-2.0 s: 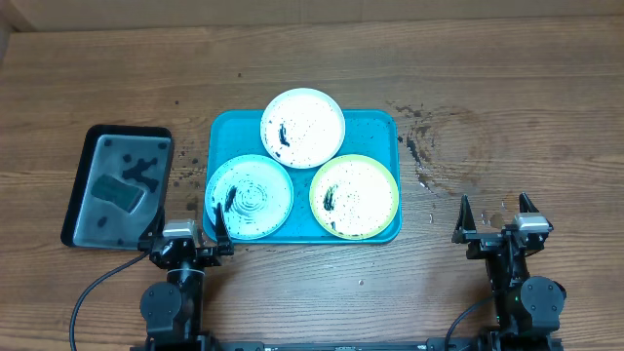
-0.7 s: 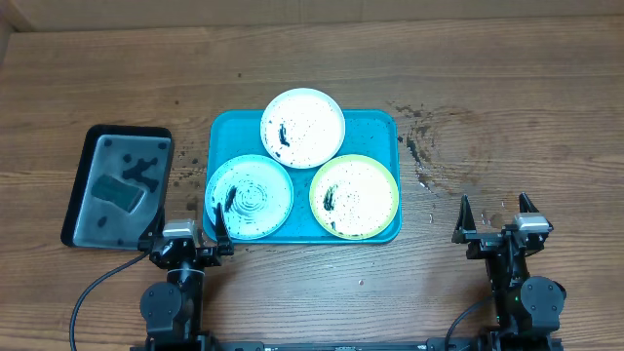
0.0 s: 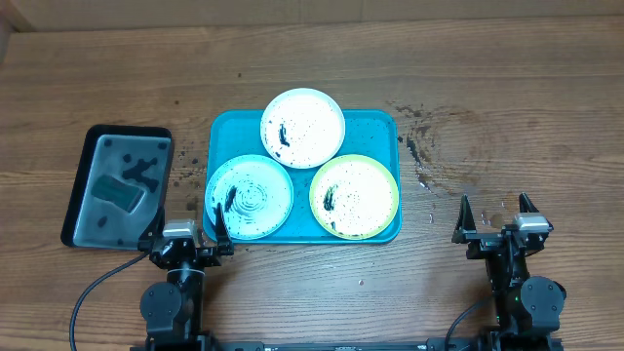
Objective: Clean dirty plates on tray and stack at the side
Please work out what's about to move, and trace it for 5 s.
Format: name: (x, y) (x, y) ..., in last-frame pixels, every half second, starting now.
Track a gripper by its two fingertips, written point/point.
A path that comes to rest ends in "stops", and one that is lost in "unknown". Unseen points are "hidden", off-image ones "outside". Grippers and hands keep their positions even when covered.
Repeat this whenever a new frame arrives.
dark green sponge: (117, 193) (117, 193) (118, 193) (119, 194) (119, 194) (119, 194) (120, 194) (119, 198) (115, 204) stops
robot's left gripper: (164, 208)/(217, 205) (174, 193)/(227, 198) (144, 170)/(213, 182) (147, 141)/(201, 131) (102, 180)/(136, 138) (98, 207)/(118, 162) (116, 206)/(130, 173) (118, 204)/(122, 196) (103, 216)/(123, 177) (103, 199)/(109, 188) (116, 228)/(136, 190)

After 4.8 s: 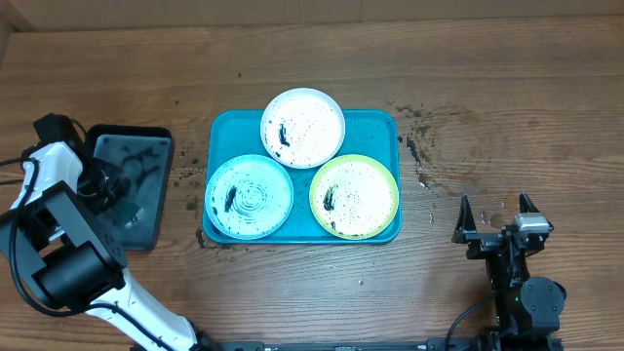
dark green sponge: (117, 210) (118, 207) (115, 200) (115, 200) (114, 198) hidden hidden hidden (115, 144) stops
robot's left gripper: (108, 203)/(112, 197) (132, 224)/(144, 201) (128, 213)/(134, 201) (102, 208)/(117, 181) (118, 207)/(124, 196) (115, 196)/(115, 196) (104, 150)/(104, 150) (140, 158)/(140, 158) (127, 145)/(127, 145) (126, 144)/(126, 144) (126, 151)/(126, 151)

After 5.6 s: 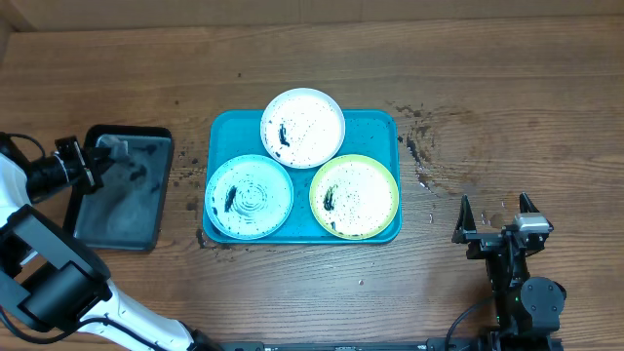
dark green sponge: (113, 148) (124, 169) (129, 179) (113, 178) (121, 182) (158, 158) (236, 180) (253, 197) stops
robot's left gripper: (125, 148)/(125, 148) (133, 173)/(133, 172) (124, 167)/(124, 166) (108, 169)/(109, 168) (124, 195)/(125, 195) (138, 153)/(139, 153) (252, 180)/(252, 180) (255, 196)/(259, 195) (223, 189)/(267, 178) (201, 136)/(246, 120) (197, 138)/(242, 120)
robot's right gripper: (465, 196)/(521, 195) (465, 196)/(521, 195) (465, 196)/(521, 195) (465, 196)/(521, 195) (465, 196)/(521, 195) (465, 196)/(521, 195) (465, 196)/(521, 195) (465, 196)/(521, 195) (466, 195)/(522, 193) (460, 201)/(525, 179) (444, 145)/(496, 98)

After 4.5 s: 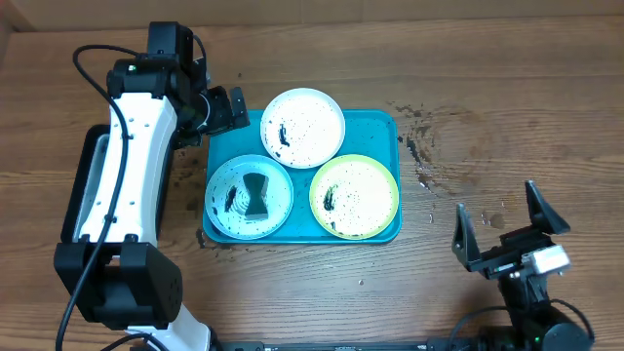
dark green sponge: (255, 196) (255, 196) (255, 196) (255, 196) (255, 196) (255, 196) (256, 196) (257, 196) (257, 197) (256, 199) (232, 203)
robot's left gripper: (201, 136)/(246, 120) (197, 138)/(242, 120) (197, 143)/(242, 124) (197, 143)/(242, 124) (197, 143)/(242, 124) (197, 145)/(243, 127) (221, 175)/(247, 165) (244, 183)/(258, 179) (248, 190)/(262, 185) (254, 197)/(263, 194) (229, 201)/(229, 201)
robot's right gripper: (460, 201)/(525, 179) (444, 145)/(496, 98) (372, 125)/(414, 122) (302, 145)/(328, 140) (283, 181)/(303, 177) (286, 185)/(301, 182) (291, 184)/(295, 183) stops

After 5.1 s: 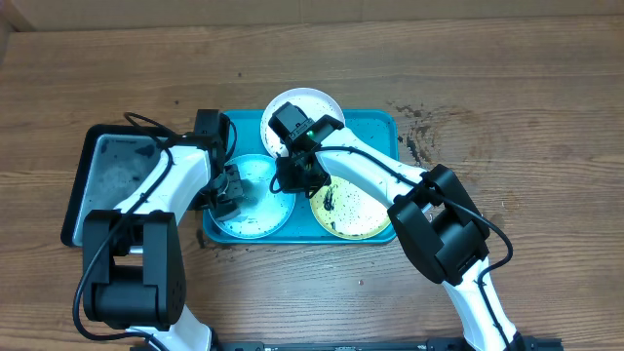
dark green sponge: (226, 204) (235, 180) (252, 181) (221, 198) (244, 187) (235, 204) (215, 199) (178, 161) (152, 159) (129, 166) (120, 169)
light blue plate: (251, 196) (251, 194) (251, 194) (251, 195) (251, 192) (250, 193) (249, 191) (248, 186) (245, 171) (242, 153) (239, 146)
robot's left gripper: (219, 200)/(220, 200) (237, 167)/(238, 167) (253, 172)/(253, 171) (212, 201)/(212, 201) (241, 182)/(242, 182) (254, 202)/(254, 202) (213, 205)/(213, 205) (180, 142)/(180, 142) (119, 163)/(120, 162) (113, 165)/(113, 165) (115, 165)/(115, 165)
robot's right gripper: (294, 188)/(296, 188) (294, 188)/(296, 188) (294, 188)/(296, 188) (293, 188)/(295, 188) (294, 188)/(296, 188) (294, 188)/(295, 188) (295, 189)/(295, 189) (293, 181)/(293, 181) (294, 124)/(294, 124) (266, 122)/(266, 122) (251, 120)/(251, 120)

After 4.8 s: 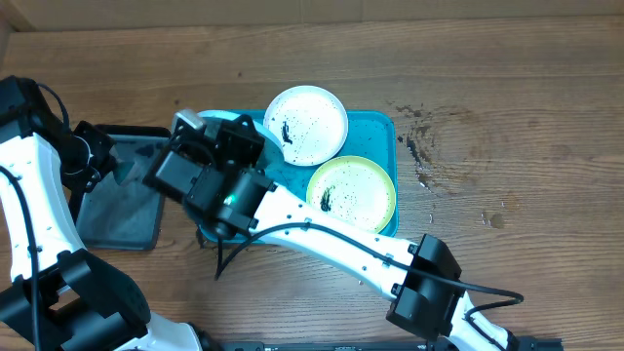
dark green sponge: (120, 169) (120, 169) (120, 169) (128, 166) (142, 163) (150, 159) (151, 158) (154, 156) (158, 155) (163, 155) (167, 154)
light blue plate: (239, 146) (240, 146) (243, 153) (269, 128) (390, 89) (456, 120) (460, 136) stops
robot's left gripper: (114, 165)/(114, 165) (115, 165)/(115, 165) (115, 165)/(115, 165) (120, 162)/(120, 162) (134, 157)/(134, 157) (142, 153)/(142, 153) (142, 153)/(142, 153) (144, 150)/(144, 150) (151, 148)/(151, 148) (151, 148)/(151, 148) (158, 146)/(158, 146)
robot's right gripper: (252, 120)/(252, 120) (252, 119)/(252, 119) (268, 125)/(268, 125) (286, 114)/(286, 114) (454, 79)/(454, 79) (511, 136)/(511, 136) (486, 139)/(502, 147) (387, 90)/(401, 93) (356, 98)/(379, 96) (380, 98)/(414, 98) (371, 92)/(408, 93)

